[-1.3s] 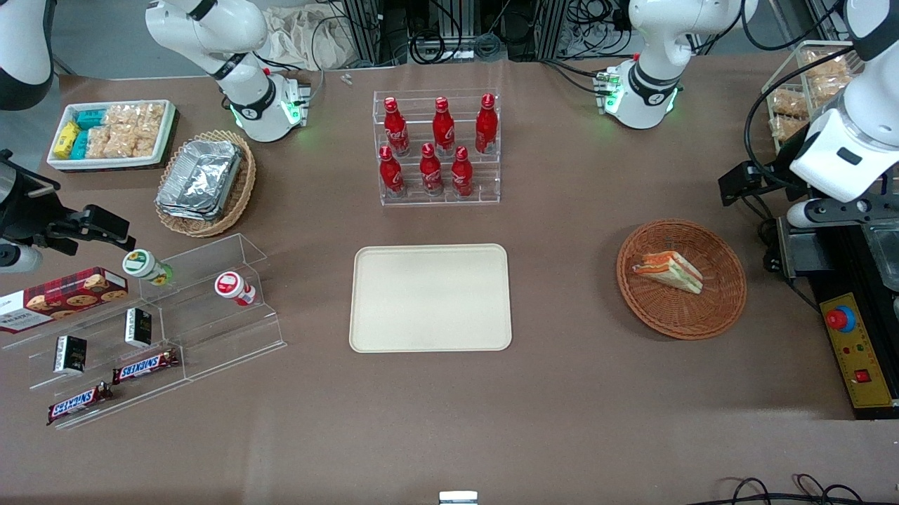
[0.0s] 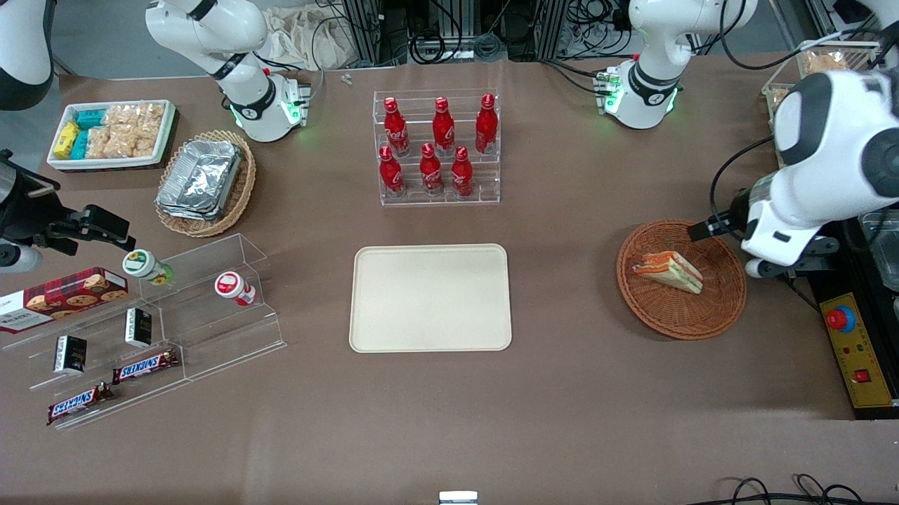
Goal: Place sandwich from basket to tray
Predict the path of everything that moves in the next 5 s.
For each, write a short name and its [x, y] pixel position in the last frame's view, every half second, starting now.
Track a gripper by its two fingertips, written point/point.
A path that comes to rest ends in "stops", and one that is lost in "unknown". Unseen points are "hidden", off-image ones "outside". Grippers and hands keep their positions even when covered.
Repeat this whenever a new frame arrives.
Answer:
wrapped triangular sandwich: [670, 271] [670, 271] [670, 271] [670, 271] [675, 266] [619, 263] [549, 274] [502, 286] [487, 291] stops
gripper: [695, 235]/[739, 218] [676, 267]/[703, 237] [666, 279]/[683, 245] [659, 282]/[674, 249] [672, 274]/[677, 261] [613, 253]/[619, 247] [529, 253]/[538, 251] [491, 270]/[499, 270] [481, 279]/[489, 279] [479, 280]/[495, 280] [471, 283]/[508, 277]

